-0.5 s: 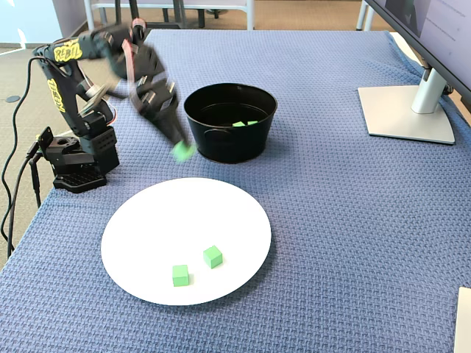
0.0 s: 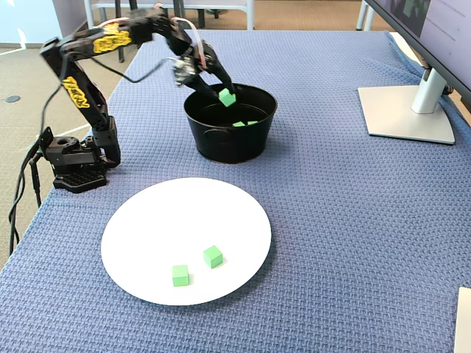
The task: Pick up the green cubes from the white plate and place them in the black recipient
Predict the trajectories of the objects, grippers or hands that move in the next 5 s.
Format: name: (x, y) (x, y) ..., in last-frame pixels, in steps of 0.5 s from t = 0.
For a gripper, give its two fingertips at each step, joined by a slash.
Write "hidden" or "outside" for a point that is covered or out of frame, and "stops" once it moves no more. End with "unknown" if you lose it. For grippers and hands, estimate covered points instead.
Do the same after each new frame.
green cube: (227, 97) (233, 110) (240, 124) stops
green cube: (213, 257) (213, 257) (213, 257) (213, 257) (213, 257) (212, 256) (212, 255) (211, 255) (211, 231) (215, 152) (221, 132)
gripper: (225, 100)/(227, 98) (228, 97)/(243, 86) (223, 110)/(237, 103) (186, 213)/(189, 217) (201, 243)/(206, 248) (210, 246)/(217, 253) (209, 250)/(216, 257) (205, 256)/(210, 262) (205, 247)/(206, 249) (214, 154)/(216, 154) (224, 103)/(226, 102)

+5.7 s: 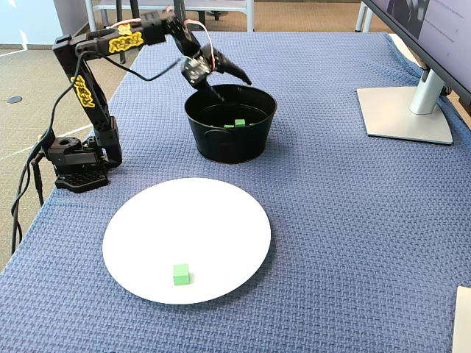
green cube: (180, 275) (180, 275) (180, 275) (180, 275) (180, 275) (177, 275) (179, 258) (200, 168) (214, 119) (222, 104) hidden
gripper: (229, 101)/(247, 90) (213, 143)/(214, 143) (183, 226)/(183, 226) (174, 249)/(190, 250) (166, 273)/(183, 273) (168, 281)/(183, 281) (170, 280)/(173, 280) (193, 182)/(195, 181) (217, 105)/(219, 103) (223, 113)/(232, 109) (215, 96)/(224, 90)

